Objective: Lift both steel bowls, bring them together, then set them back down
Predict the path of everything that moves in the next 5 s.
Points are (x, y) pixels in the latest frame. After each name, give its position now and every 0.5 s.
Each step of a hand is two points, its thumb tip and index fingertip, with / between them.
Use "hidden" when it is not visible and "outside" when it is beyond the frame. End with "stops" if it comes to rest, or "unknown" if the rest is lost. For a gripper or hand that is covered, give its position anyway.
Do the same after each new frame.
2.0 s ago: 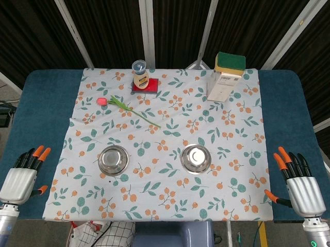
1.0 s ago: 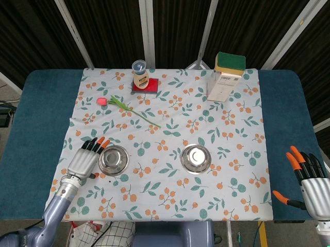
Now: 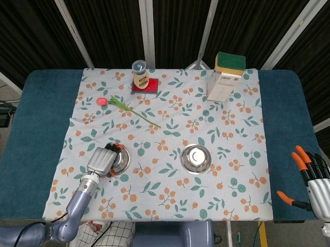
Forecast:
steel bowl: (114, 160) (108, 154) (63, 158) (64, 156) (71, 149) (74, 147) (75, 145) (78, 143) (90, 137) (109, 129) (119, 121)
steel bowl: (195, 158) (195, 158) (195, 158) (195, 158) (195, 158) (195, 158) (196, 157) (196, 155) (198, 147) (208, 122) (218, 109)
left robot hand: (113, 174)/(124, 146) (106, 170)/(115, 138) (67, 177)/(68, 142) (66, 174)/(68, 140) (72, 167)/(75, 133) (74, 163)/(78, 131) (75, 161)/(79, 129) (79, 158)/(83, 127) (91, 154)/(95, 121) (111, 147)/(113, 113) (123, 140)/(122, 104)
right robot hand: (277, 192)/(292, 153) (269, 192)/(279, 154) (231, 195)/(227, 158) (208, 187)/(201, 154) (200, 179)/(192, 147) (197, 172)/(187, 142) (197, 170)/(187, 142) (199, 169)/(189, 142) (200, 162)/(193, 132) (204, 138)/(207, 103) (213, 123)/(219, 92)

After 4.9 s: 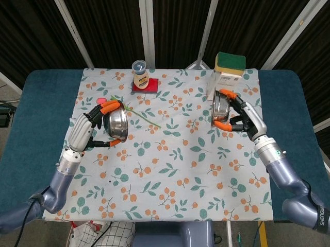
steel bowl: (117, 121) (129, 120) (144, 123) (158, 127) (162, 130) (161, 133) (159, 131) (163, 130) (166, 132) (161, 132) (141, 137)
steel bowl: (220, 109) (210, 114) (194, 123) (182, 130) (177, 131) (183, 129) (186, 128) (181, 130) (180, 131) (194, 123) (219, 131)
left robot hand: (121, 140)/(120, 104) (133, 139)/(132, 103) (147, 142)/(148, 106) (160, 144)/(163, 110) (166, 148)/(167, 113) (162, 151)/(168, 118) (160, 150)/(166, 116) (165, 148)/(169, 113) (167, 151)/(172, 117) (162, 151)/(169, 116) (141, 155)/(148, 121)
right robot hand: (214, 122)/(220, 91) (206, 126)/(210, 97) (191, 136)/(194, 105) (178, 144)/(180, 112) (172, 146)/(175, 114) (178, 144)/(181, 112) (183, 142)/(185, 111) (177, 144)/(179, 113) (176, 146)/(177, 114) (189, 139)/(191, 105) (218, 147)/(217, 114)

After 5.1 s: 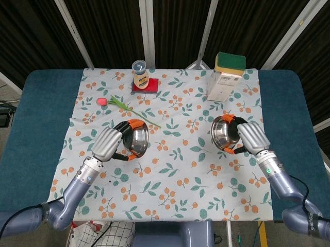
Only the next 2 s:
steel bowl: (136, 139) (128, 149) (127, 154) (129, 157) (129, 157)
steel bowl: (225, 133) (224, 150) (218, 159) (215, 161) (213, 161)
left robot hand: (137, 156)/(143, 122) (127, 165)/(135, 133) (125, 168)/(134, 134) stops
right robot hand: (225, 149)/(222, 117) (229, 165)/(219, 137) (223, 173)/(211, 146) (218, 176)/(208, 148) (214, 178)/(206, 148)

